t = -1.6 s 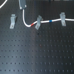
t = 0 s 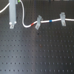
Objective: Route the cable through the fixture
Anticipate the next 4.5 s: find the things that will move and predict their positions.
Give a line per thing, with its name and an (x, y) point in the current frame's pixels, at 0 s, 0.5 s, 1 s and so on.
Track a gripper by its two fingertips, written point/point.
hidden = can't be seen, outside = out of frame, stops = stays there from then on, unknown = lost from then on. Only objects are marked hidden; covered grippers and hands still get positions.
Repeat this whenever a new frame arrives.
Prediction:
white cable with colored bands: (30, 26) (30, 26) (31, 27) (32, 26) (32, 25) (32, 25) stops
robot gripper: (17, 4)/(17, 2) (15, 6)/(16, 3) (14, 8)/(14, 6) (10, 10)/(11, 7) (9, 12)/(10, 10) (9, 14)/(9, 12) (9, 16)/(9, 14) (9, 17)/(10, 15) (9, 18)/(10, 15) (9, 18)/(10, 16)

